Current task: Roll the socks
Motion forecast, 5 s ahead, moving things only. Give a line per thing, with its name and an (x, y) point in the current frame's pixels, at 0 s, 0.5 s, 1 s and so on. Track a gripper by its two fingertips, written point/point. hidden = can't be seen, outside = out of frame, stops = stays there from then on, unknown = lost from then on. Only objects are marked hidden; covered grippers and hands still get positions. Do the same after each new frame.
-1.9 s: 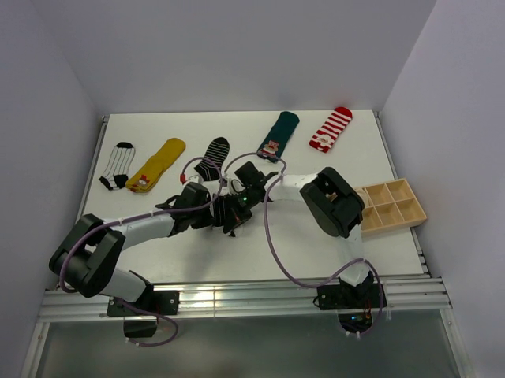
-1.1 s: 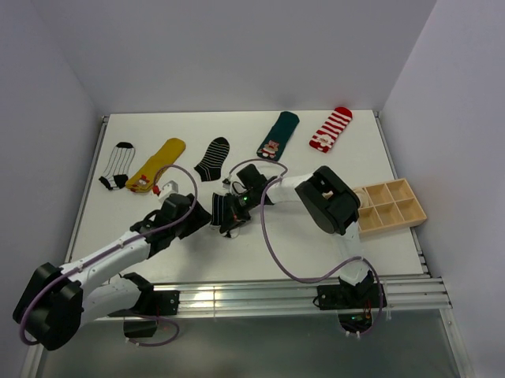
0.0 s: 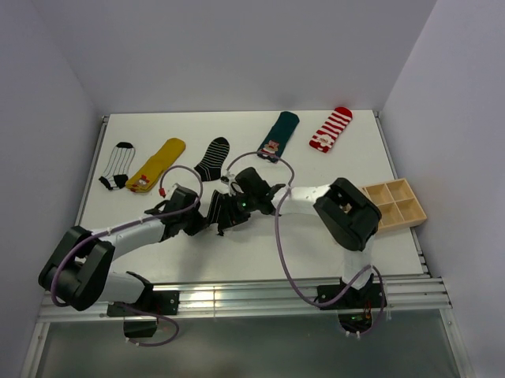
robot's left gripper: (208, 224)/(208, 224) (207, 223)/(207, 223) (207, 224)/(207, 224) (206, 223)/(206, 223) (208, 220)/(209, 219) (196, 219)/(210, 211) (202, 229)/(213, 223) (203, 229)/(213, 225) (210, 224)/(212, 223) (211, 222)/(211, 222) (214, 220)/(214, 220)
robot's right gripper: (218, 228)/(223, 227) (213, 232)/(220, 223) (212, 239)/(219, 229) (213, 232)/(213, 232) (218, 228)/(218, 228) (220, 232)/(220, 232) (221, 232)/(221, 232) (221, 231)/(221, 231) (221, 231)/(221, 231) (222, 223)/(226, 222) (223, 235)/(227, 231)

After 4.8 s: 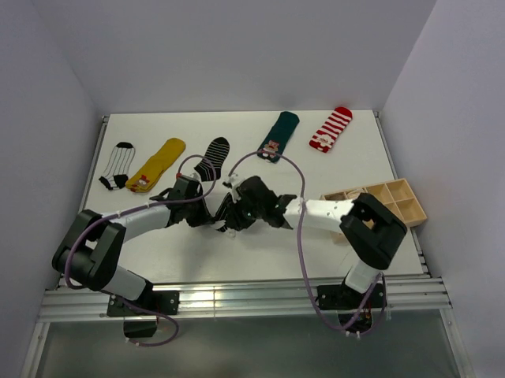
robot's left gripper: (213, 221)/(213, 221) (214, 220)/(214, 220) (214, 222)/(214, 222) (209, 220)/(213, 218) (192, 212)/(206, 205) (203, 223)/(214, 216) (215, 223)/(220, 220) (220, 218)/(220, 218) stops
robot's right gripper: (227, 225)/(231, 221) (218, 234)/(222, 228) (218, 232)/(222, 226) (221, 228)/(221, 228) (223, 230)/(223, 230) (223, 230)/(223, 230) (226, 229)/(226, 229) (226, 226)/(230, 226) (224, 226)/(231, 221) (225, 231)/(231, 225) (230, 224)/(230, 224)

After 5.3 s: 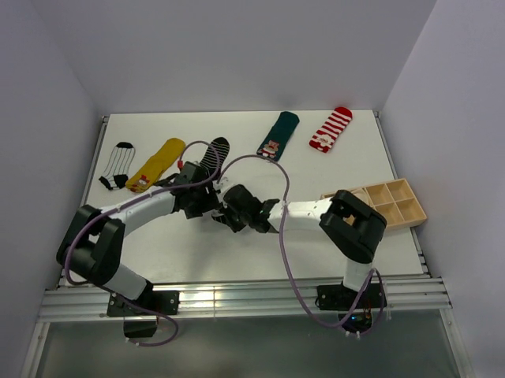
robot's left gripper: (203, 214)/(220, 208) (199, 223)/(213, 214) (208, 225)/(217, 219) (217, 217)/(219, 215) (213, 217)/(215, 216) (213, 217)/(216, 216) (214, 218)/(216, 217) (214, 217)/(217, 216) (196, 207)/(210, 199) (194, 218)/(208, 209) (211, 217)/(216, 214)

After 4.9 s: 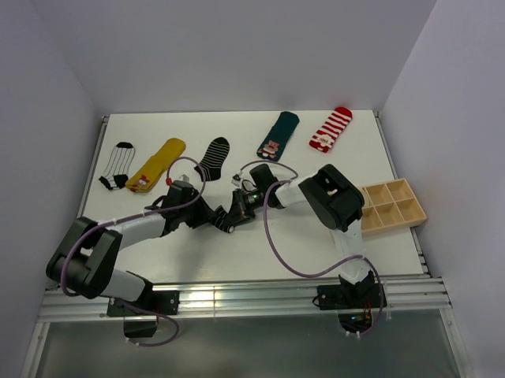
robot's left gripper: (209, 219)/(215, 215) (213, 214)/(216, 212) (209, 215)/(212, 214) (210, 215)/(212, 214) (198, 211)/(212, 206) (199, 217)/(211, 208) (208, 216)/(218, 208) (216, 215)/(217, 214) stops
robot's right gripper: (224, 226)/(224, 226) (230, 219)/(235, 218) (224, 227)/(232, 220) (217, 228)/(222, 223) (222, 221)/(222, 221) (227, 220)/(227, 220) (229, 223)/(229, 223) (229, 223)/(229, 223) (229, 220)/(235, 220) (221, 225)/(231, 217) (223, 226)/(229, 220)

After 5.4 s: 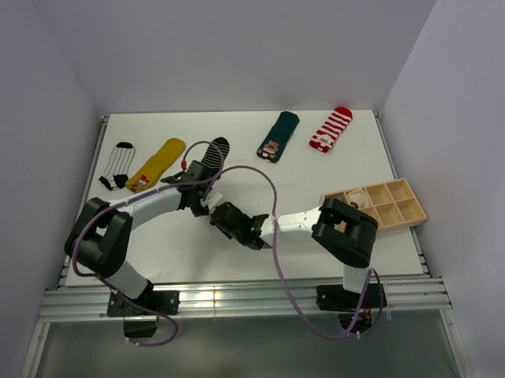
robot's left gripper: (208, 213)/(217, 210) (196, 214)/(206, 207) (209, 220)/(216, 214) (211, 219)/(219, 211) (209, 218)/(215, 209) (214, 212)/(216, 209) (214, 213)/(216, 210) (213, 214)/(216, 211) (213, 214)/(216, 212) (212, 213)/(217, 209) (175, 174)/(187, 162)
robot's right gripper: (226, 221)/(226, 221) (226, 220)/(226, 220) (225, 222)/(225, 222) (224, 222)/(224, 222) (225, 223)/(225, 223) (224, 222)/(225, 222) (222, 223)/(233, 216) (217, 230)/(228, 218) (219, 230)/(227, 221) (224, 225)/(225, 224) (252, 218)/(254, 216)

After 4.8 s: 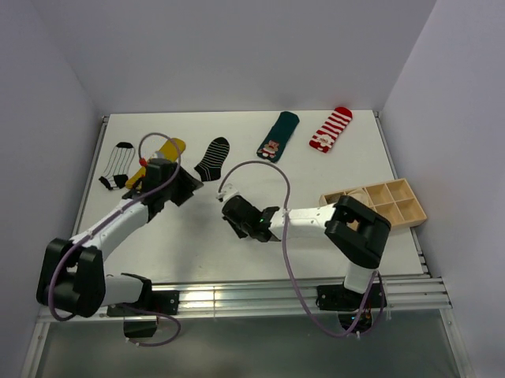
black striped sock with white trim: hidden hidden (366, 194) hidden (381, 195) (379, 195) (376, 194) stops
robot's left gripper: (193, 193)/(202, 184) (140, 166)/(161, 151) (131, 185)/(157, 172) (132, 186)/(159, 175) (132, 188)/(160, 177) stops
robot's right gripper: (238, 226)/(240, 224) (298, 184)/(302, 185) (366, 190)/(369, 193) (381, 187)/(384, 189) (388, 192)/(391, 193) (376, 197)/(379, 199) (373, 195)/(376, 196) (367, 194)/(375, 198) (368, 188)/(378, 194) (375, 179)/(385, 185) (376, 190)/(376, 190)

